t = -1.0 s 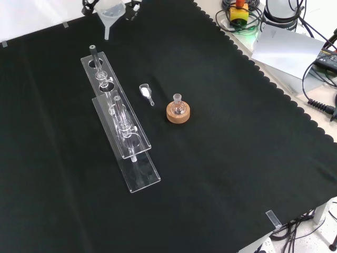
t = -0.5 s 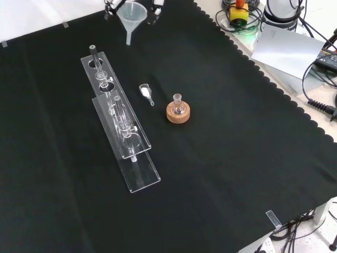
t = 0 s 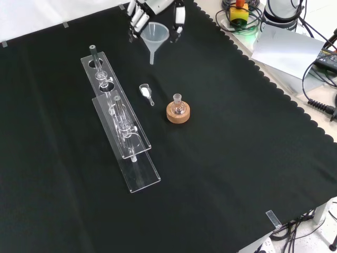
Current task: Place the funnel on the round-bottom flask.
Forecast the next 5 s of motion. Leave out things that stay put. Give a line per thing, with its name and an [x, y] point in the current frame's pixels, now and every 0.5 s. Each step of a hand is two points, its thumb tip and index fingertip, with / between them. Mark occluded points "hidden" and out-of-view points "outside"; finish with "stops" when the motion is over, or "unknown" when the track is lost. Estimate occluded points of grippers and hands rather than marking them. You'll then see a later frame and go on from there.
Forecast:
translucent plastic funnel: [154, 37] [165, 53] [172, 61] [176, 64] [178, 68] [180, 70] [177, 70] [177, 73] [178, 75] [176, 76] [177, 78]
white five-fingered robot hand: [173, 40]/[131, 40] [183, 55]/[143, 59] [190, 62]/[151, 68] [194, 65]/[156, 72] [196, 68]/[158, 76] [198, 70]/[159, 78] [194, 70]/[156, 78] [195, 73]/[157, 82] [195, 75]/[157, 84] [193, 75]/[155, 85] [194, 77]/[156, 87]

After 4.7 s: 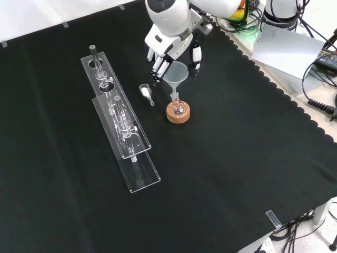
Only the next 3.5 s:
translucent plastic funnel: [175, 76] [177, 79] [177, 81] [177, 82] [178, 82] [180, 83] [179, 87] [179, 87]
white five-fingered robot hand: [193, 75]/[154, 85] [196, 78]/[157, 89] [195, 80]/[157, 91] [194, 81]/[156, 92] [196, 82]/[157, 93] [197, 82]/[158, 95] [196, 81]/[157, 93] [197, 80]/[156, 89]

